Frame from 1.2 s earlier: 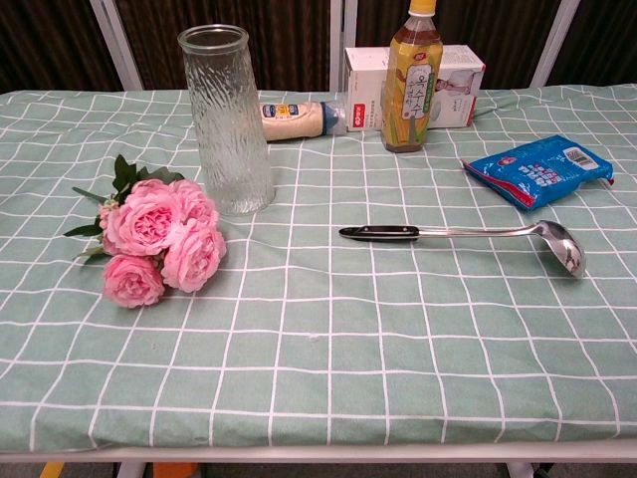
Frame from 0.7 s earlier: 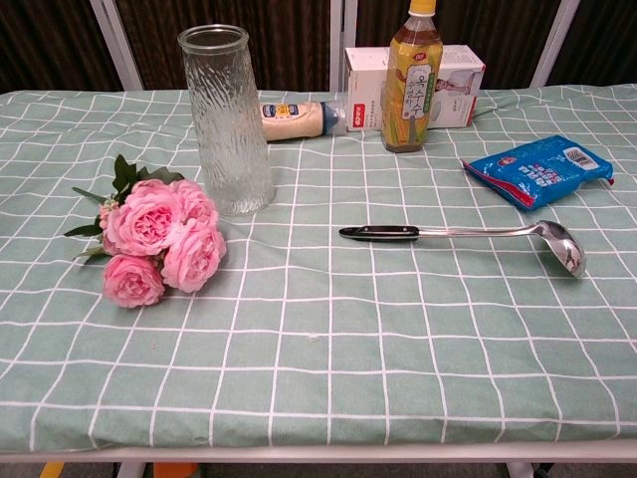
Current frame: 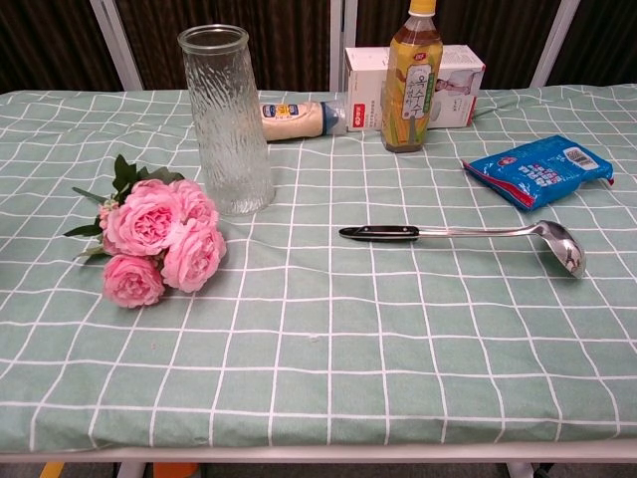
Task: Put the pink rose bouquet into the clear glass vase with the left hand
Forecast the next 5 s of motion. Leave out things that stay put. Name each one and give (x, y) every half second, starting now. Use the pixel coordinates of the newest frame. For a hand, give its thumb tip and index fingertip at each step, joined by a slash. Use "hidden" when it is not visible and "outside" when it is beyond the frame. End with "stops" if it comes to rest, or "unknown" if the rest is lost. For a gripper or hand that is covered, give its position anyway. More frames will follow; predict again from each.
pink rose bouquet: (153, 233) (153, 233) (153, 233) (153, 235) (155, 237) (156, 238) (128, 229) (70, 153) hidden hidden hidden
left robot hand: outside outside (105, 284)/(191, 157) (114, 297)/(208, 191) (126, 300)/(223, 204) (138, 300)/(224, 224) (143, 280)/(193, 224) (95, 206)/(133, 143) outside outside outside

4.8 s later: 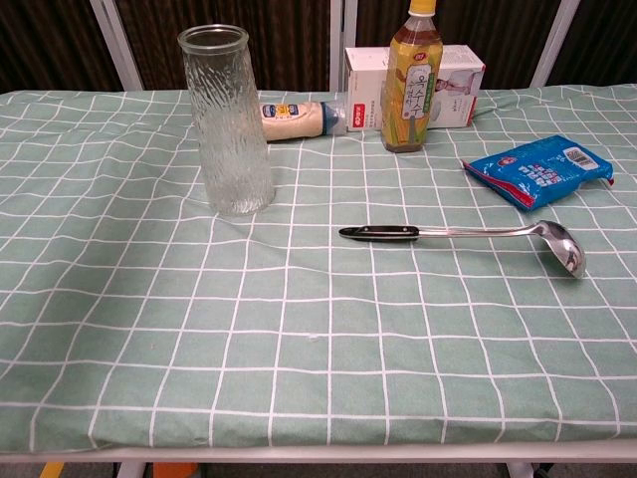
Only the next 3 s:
pink rose bouquet: hidden hidden hidden (197, 9) (210, 16) (208, 24) (208, 24)

